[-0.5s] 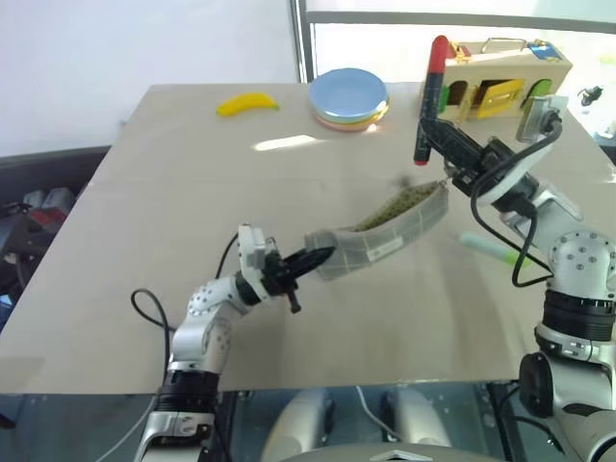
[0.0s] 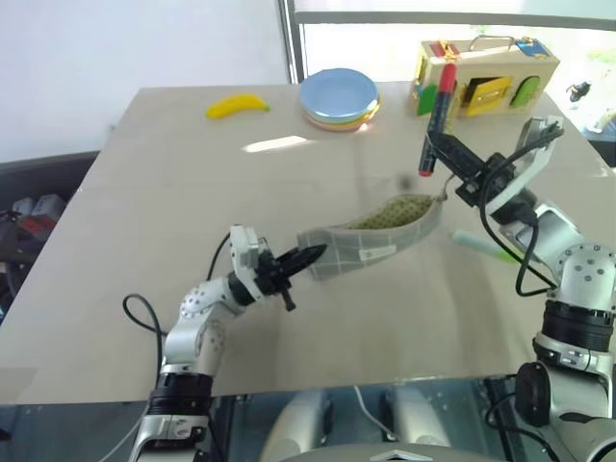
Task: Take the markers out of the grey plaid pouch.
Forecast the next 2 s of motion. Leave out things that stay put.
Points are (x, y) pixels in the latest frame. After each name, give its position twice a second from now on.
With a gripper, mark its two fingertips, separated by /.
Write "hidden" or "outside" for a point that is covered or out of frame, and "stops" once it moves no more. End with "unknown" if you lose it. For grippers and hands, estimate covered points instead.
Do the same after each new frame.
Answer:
grey plaid pouch: (372, 238) (340, 235) (301, 204) (279, 210) (277, 214)
black marker with red cap: (437, 120) (476, 119) (480, 246) (484, 275) (484, 276)
left gripper: (324, 244)/(327, 246) (299, 239)/(302, 241) (263, 209)/(269, 213) (247, 219)/(255, 239) (221, 272)/(241, 294)
right gripper: (427, 134)/(434, 133) (467, 133)/(474, 132) (478, 252)/(484, 244) (475, 280)/(481, 254) (494, 310)/(504, 283)

